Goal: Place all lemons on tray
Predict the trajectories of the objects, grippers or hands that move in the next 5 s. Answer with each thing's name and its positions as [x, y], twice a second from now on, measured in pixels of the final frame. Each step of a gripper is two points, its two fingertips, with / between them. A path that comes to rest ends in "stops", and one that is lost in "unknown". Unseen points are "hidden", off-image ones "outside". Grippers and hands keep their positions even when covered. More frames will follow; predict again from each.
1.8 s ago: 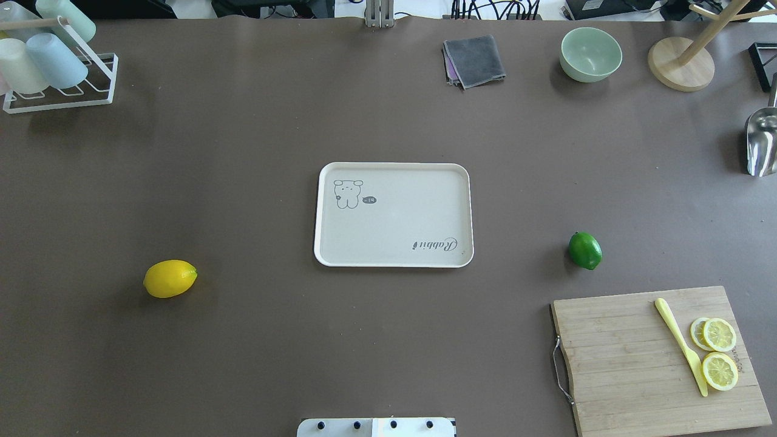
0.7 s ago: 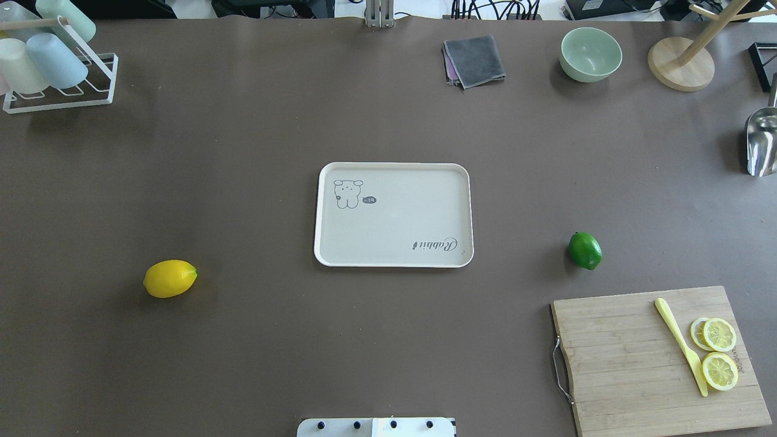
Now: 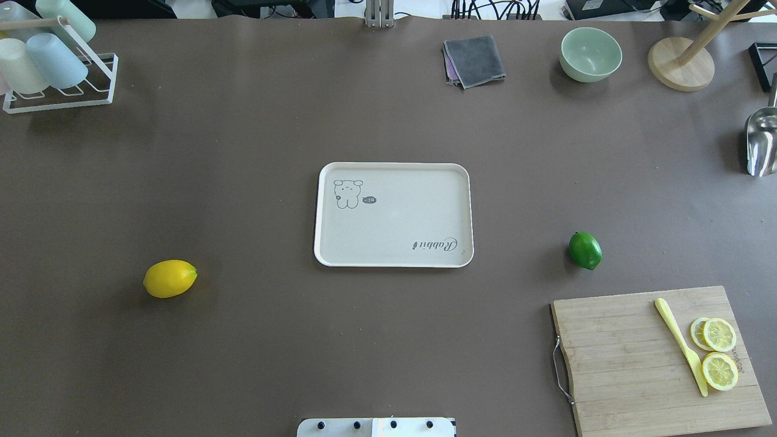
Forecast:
robot's left gripper: outside outside outside outside [72, 183]/[86, 216] [127, 206]/[140, 241] [168, 230]/[182, 265] [175, 239]/[189, 275] [176, 247]/[190, 282] [168, 252]/[183, 287] [174, 266]/[186, 297]
robot's right gripper: outside outside outside outside outside [750, 168]/outside [719, 170]/[757, 160] [690, 176]/[727, 166] [655, 180]/[693, 170] [641, 186]/[678, 175] [627, 185]/[665, 176]

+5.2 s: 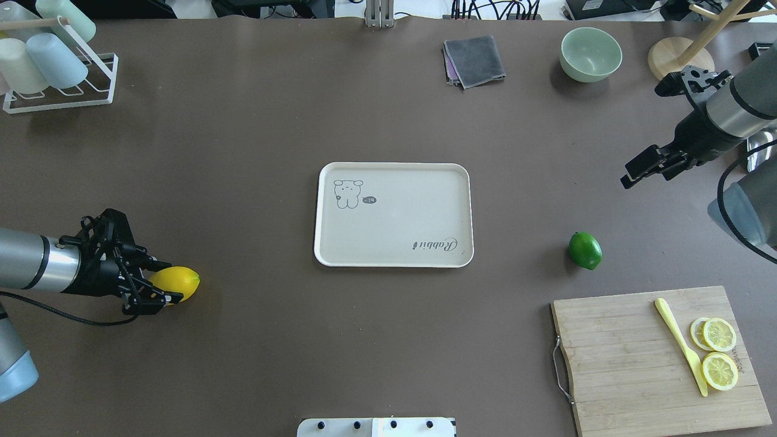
yellow lemon: [174, 284] [177, 291] [202, 268] [231, 241] [259, 215] [280, 204] [303, 207] [318, 209] [327, 212] [340, 215] [347, 216]
green lime: [585, 250] [585, 250] [585, 250] [585, 250] [585, 250] [585, 250] [585, 250] [583, 236] [565, 213] [527, 207] [494, 210]
robot's left gripper: [176, 271]/[185, 297] [178, 279]/[186, 305] [201, 252]/[212, 276] [237, 214]/[254, 233] [259, 204]/[281, 214] [272, 198]/[297, 205] [293, 199]/[318, 205] [310, 207]/[336, 213] [314, 204]/[342, 209] [329, 216]/[357, 215] [334, 210]/[365, 208]
robot's right gripper: [625, 184]/[663, 176] [602, 183]/[641, 174] [575, 200]/[614, 190] [563, 220]/[604, 211] [562, 241]/[604, 234] [564, 262]/[606, 254] [564, 263]/[604, 256] [572, 252]/[597, 248] [550, 221]/[575, 218] [508, 213]/[533, 212] [476, 225]/[502, 225]

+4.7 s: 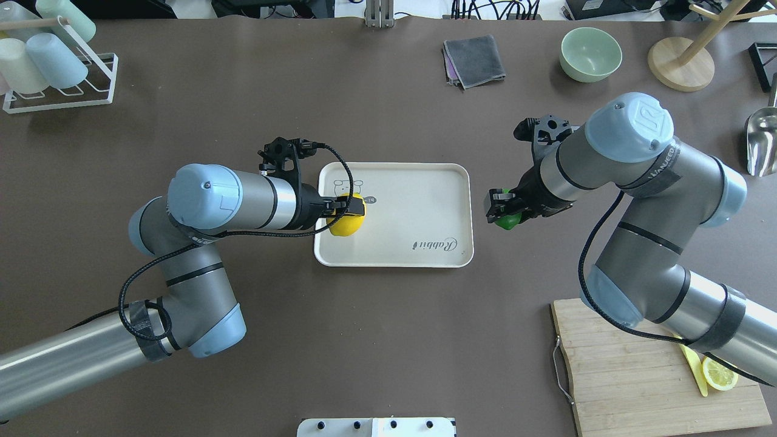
green lime: [507, 210] [481, 209] [456, 209] [444, 205] stops
robot's left gripper: [335, 213]/[363, 211] [327, 204]/[366, 202] [304, 175]/[342, 174] [253, 136]/[292, 133] [212, 127]/[250, 137] [145, 122]/[183, 138] [101, 129]/[141, 142] [0, 125]/[45, 142] outside outside outside
robot's right gripper: [490, 218]/[516, 218] [462, 226]/[489, 226] [441, 216]/[466, 217] [429, 211]/[456, 212] [422, 193]/[465, 199] [521, 185]/[566, 184] [619, 172]/[666, 174] [713, 165]/[761, 159] outside outside outside

